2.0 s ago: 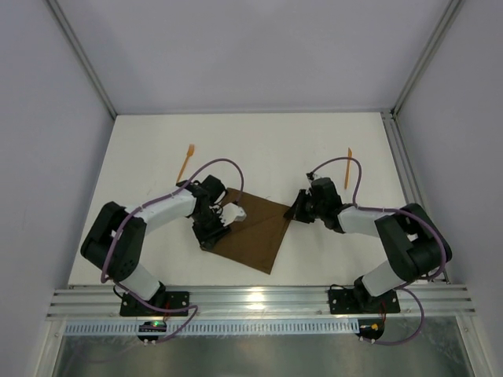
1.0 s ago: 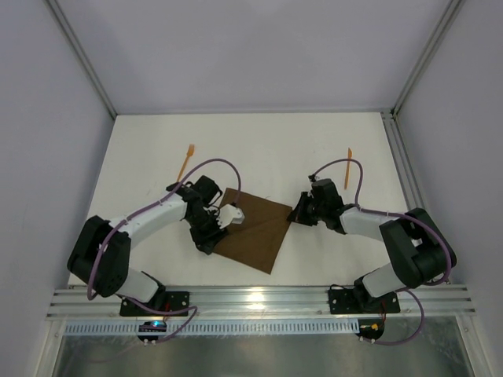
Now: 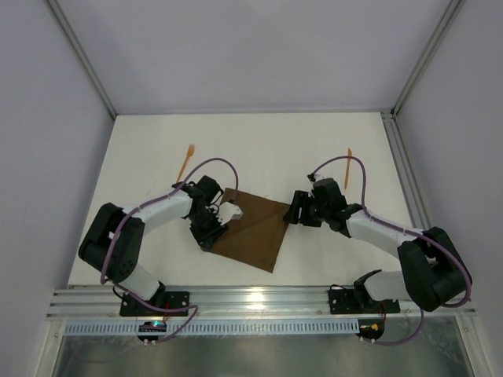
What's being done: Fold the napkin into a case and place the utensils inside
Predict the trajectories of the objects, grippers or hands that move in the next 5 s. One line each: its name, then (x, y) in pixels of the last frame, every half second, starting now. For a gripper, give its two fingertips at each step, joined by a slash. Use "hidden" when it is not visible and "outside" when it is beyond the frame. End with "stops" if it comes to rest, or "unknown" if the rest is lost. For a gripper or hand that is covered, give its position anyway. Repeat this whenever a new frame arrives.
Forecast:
brown cloth napkin: (248, 230) (244, 220) (241, 214) (241, 213) (242, 211) (242, 210) (242, 210) (242, 210) (242, 210) (243, 211) (255, 200)
robot's left gripper: (206, 243)/(209, 250) (206, 243)/(209, 249) (208, 224)/(213, 238) (218, 234)/(218, 252) (220, 235)/(220, 237) (222, 234)/(222, 234) (220, 228)/(220, 228) (220, 228)/(220, 228) (221, 228)/(221, 228) (221, 226)/(221, 226) (231, 218)/(231, 218)
robot's right gripper: (284, 219)/(298, 221) (276, 209)/(279, 210) (262, 186)/(274, 188) (279, 212)/(294, 214) (279, 229)/(293, 231) (264, 226)/(277, 230) (273, 214)/(287, 212) (275, 229)/(289, 236) (260, 233)/(270, 240) (267, 241)/(268, 241) (281, 215)/(281, 215)

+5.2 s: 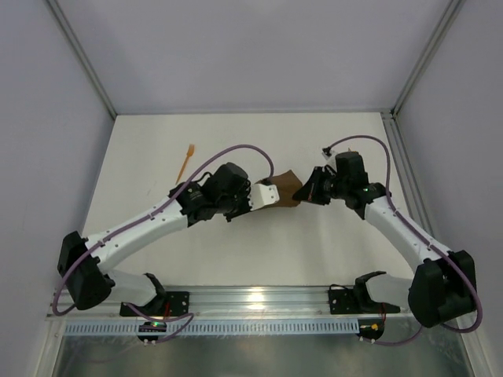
brown cloth napkin: (263, 192) (306, 193) (354, 196) (355, 205) (326, 198) (296, 189) (270, 182) (265, 183) (260, 183) (254, 182) (255, 185)
robot's left gripper: (244, 206)/(244, 206) (275, 198)/(275, 198) (330, 214)/(330, 214) (335, 220)/(335, 220) (279, 206)/(279, 206) (255, 204)/(255, 204) (240, 198)/(240, 198) (236, 196)/(236, 196) (233, 197)/(233, 197) (228, 193)/(228, 193) (227, 194)/(227, 194)
robot's right gripper: (295, 197)/(295, 197) (329, 195)/(329, 195) (378, 183)/(378, 183) (353, 182)/(353, 182) (288, 167)/(288, 167) (251, 162)/(263, 164) (267, 150)/(288, 153) (285, 197)/(305, 199) (274, 191)/(283, 192) (263, 179)/(272, 182) (273, 186)/(286, 189)

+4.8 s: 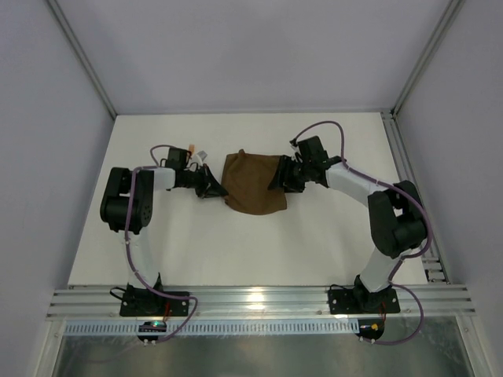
brown cloth napkin: (255, 184) (257, 187) (256, 188) (256, 188) (254, 195) (252, 210) (251, 219) (251, 219) (250, 218) (248, 213) (247, 210)
robot's left gripper: (228, 194)/(228, 194) (222, 202)/(226, 199) (205, 194)/(215, 193) (222, 161)/(233, 163) (232, 164)/(232, 164) (223, 191)/(223, 191) (215, 193)/(223, 195) (216, 183)/(226, 187) (223, 188)/(223, 188) (214, 180)/(219, 183) (220, 176)/(228, 183)
robot's right gripper: (269, 188)/(280, 191) (290, 203)/(303, 208) (286, 173)/(298, 177) (284, 166)/(294, 170) (288, 169)/(290, 170) (283, 190)/(284, 191) (283, 191)/(289, 192) (284, 191)/(286, 191) (282, 188)/(282, 188) (269, 175)/(269, 175) (267, 177)/(267, 177)

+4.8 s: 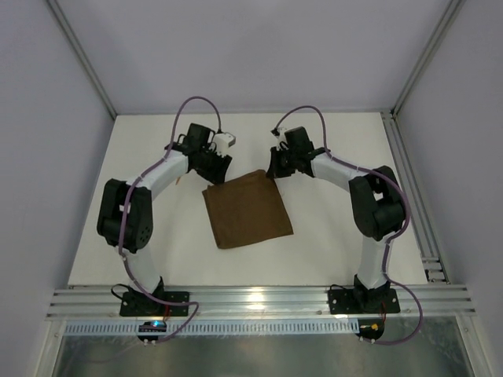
brown cloth napkin: (247, 210) (247, 210) (247, 210) (246, 210) (243, 208) (241, 209) (235, 212) (230, 216) (227, 222) stops
robot's left gripper: (214, 176)/(224, 182) (218, 187)/(220, 189) (217, 186)/(218, 187) (213, 187)/(216, 190) (210, 194)/(210, 194) (202, 204)/(202, 204) (197, 213)/(197, 213) (192, 225)/(192, 226) (191, 243)/(195, 250) (175, 200)/(183, 203) (183, 195)/(190, 195)
robot's right gripper: (267, 176)/(267, 176) (267, 177)/(267, 177) (264, 173)/(264, 173) (264, 173)/(264, 173) (261, 170)/(261, 170) (243, 169)/(253, 169) (257, 171)/(272, 169) (269, 211)/(287, 210) (265, 193)/(267, 193) (258, 177)/(273, 175) (209, 244)/(214, 233)

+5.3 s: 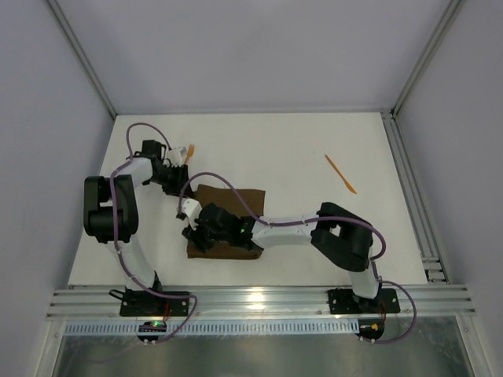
brown cloth napkin: (226, 223) (227, 223) (226, 224) (226, 224) (226, 225) (226, 225) (226, 225) (226, 225) (228, 227) (230, 231) (233, 238)
robot's left gripper: (188, 196)/(194, 196) (193, 196)/(194, 196) (194, 196)/(194, 196) (194, 196)/(194, 196) (194, 196)/(194, 196) (183, 190)/(191, 191) (182, 187)/(198, 191) (192, 194)/(200, 196) (200, 200)/(200, 200) (207, 195)/(207, 195) (222, 226)/(222, 226)
robot's right gripper: (190, 243)/(195, 233) (190, 246)/(196, 236) (189, 252)/(196, 240) (190, 251)/(190, 251) (192, 257)/(192, 257) (185, 256)/(191, 241) (235, 192)/(251, 186) (252, 199)/(265, 197) (245, 201)/(247, 201) (236, 218)/(236, 218) (246, 210)/(246, 210)

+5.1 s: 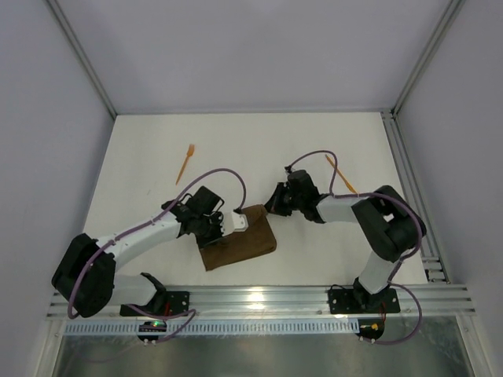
brown cloth napkin: (234, 240) (233, 242) (233, 241) (233, 241) (235, 235) (237, 225) (240, 217) stops
robot's left gripper: (215, 243)/(215, 243) (212, 243)/(212, 243) (212, 241)/(212, 241) (212, 241)/(212, 241) (210, 238)/(210, 238) (208, 205)/(208, 205) (208, 197)/(208, 197) (207, 204)/(209, 208) (200, 198)/(208, 209) (202, 190)/(209, 196) (212, 205)/(212, 205)
robot's right gripper: (262, 209)/(262, 209) (263, 205)/(271, 207) (257, 210)/(266, 211) (255, 200)/(269, 202) (258, 215)/(258, 215) (263, 194)/(263, 194) stops

